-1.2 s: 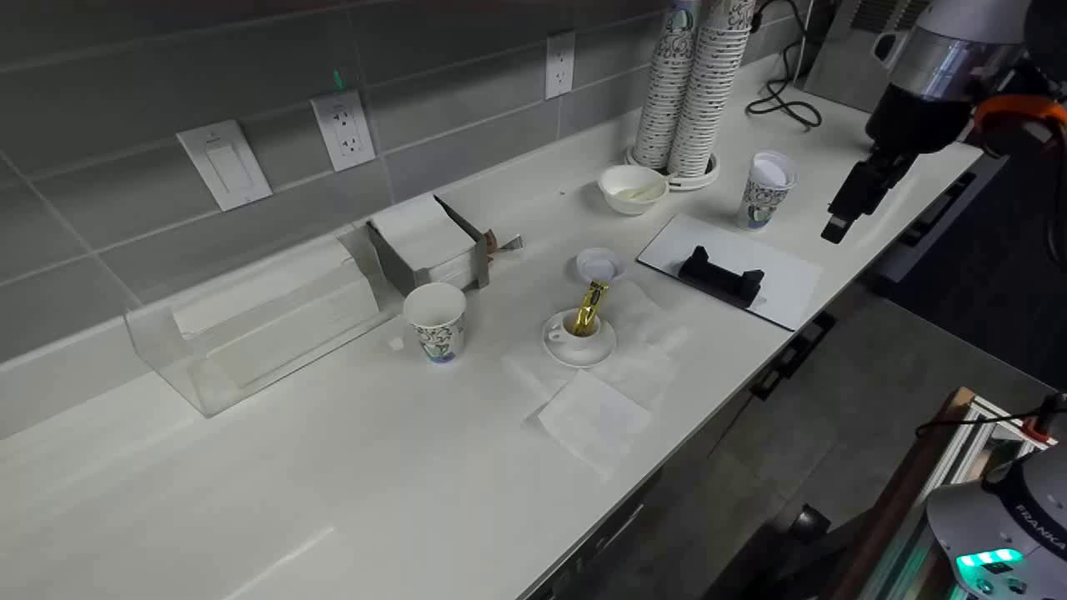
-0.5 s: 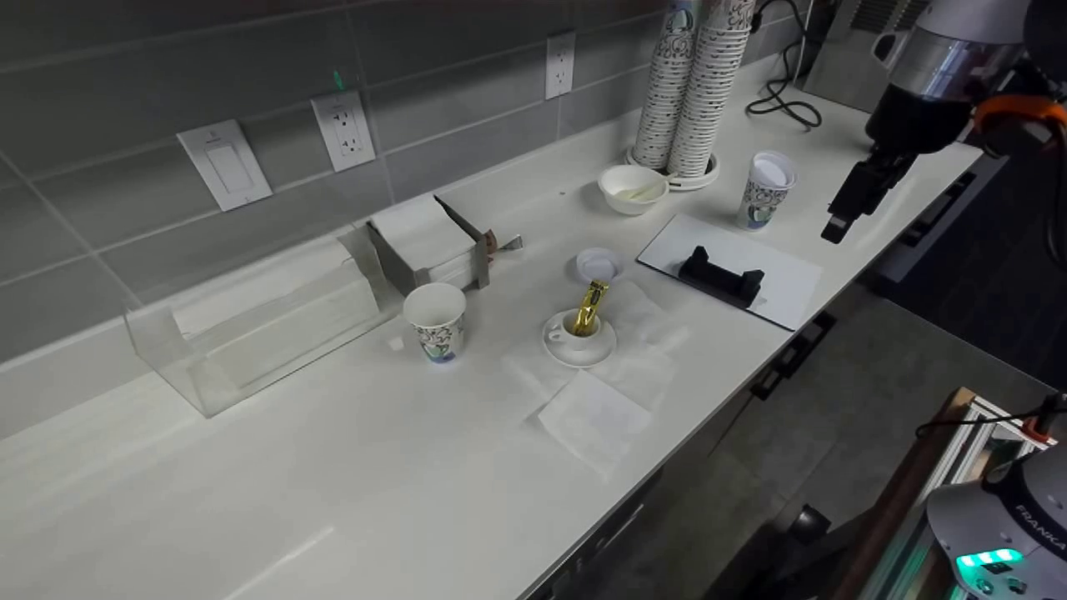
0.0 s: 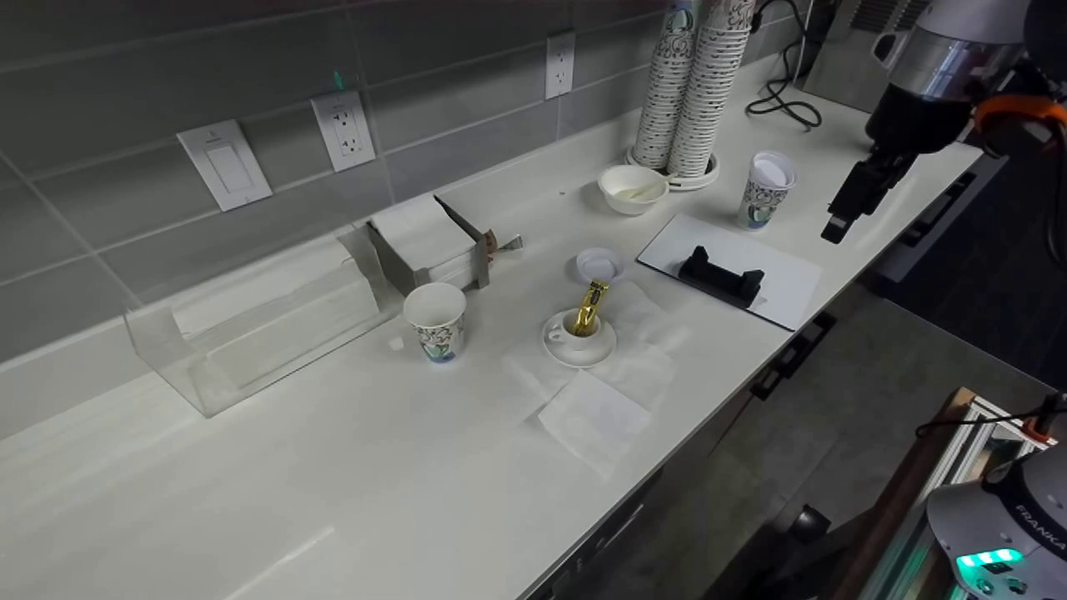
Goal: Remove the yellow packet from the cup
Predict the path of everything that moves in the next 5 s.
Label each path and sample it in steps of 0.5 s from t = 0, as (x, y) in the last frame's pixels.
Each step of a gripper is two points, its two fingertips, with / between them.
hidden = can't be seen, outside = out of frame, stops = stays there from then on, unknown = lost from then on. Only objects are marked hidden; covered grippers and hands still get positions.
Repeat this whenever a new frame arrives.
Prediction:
gripper: (863, 210)/(831, 237) (863, 210)/(831, 237) (860, 195)/(823, 219) (842, 172)/(811, 196) (835, 172)/(812, 199) (797, 171)/(767, 193) (693, 226)/(649, 239) (654, 247)/(613, 260) (631, 244)/(596, 254) (609, 273)/(580, 278) (631, 293)/(601, 293)

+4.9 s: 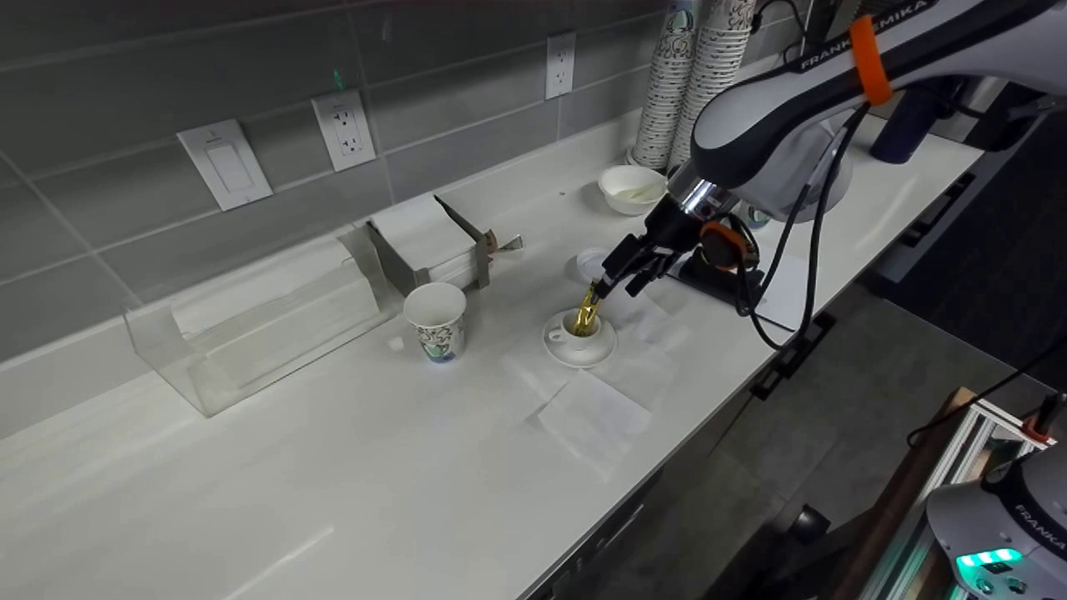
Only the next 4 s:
yellow packet: (589, 308) (589, 308) (589, 308) (589, 308) (589, 308) (592, 308) (598, 305) (629, 291) (664, 317)
gripper: (630, 294)/(601, 296) (627, 282)/(599, 281) (613, 268)/(586, 269) (598, 279)/(574, 282) (597, 297)/(577, 300) (591, 301)/(583, 302) (597, 296)/(596, 297) (628, 267)/(628, 268) (664, 284)/(659, 283)

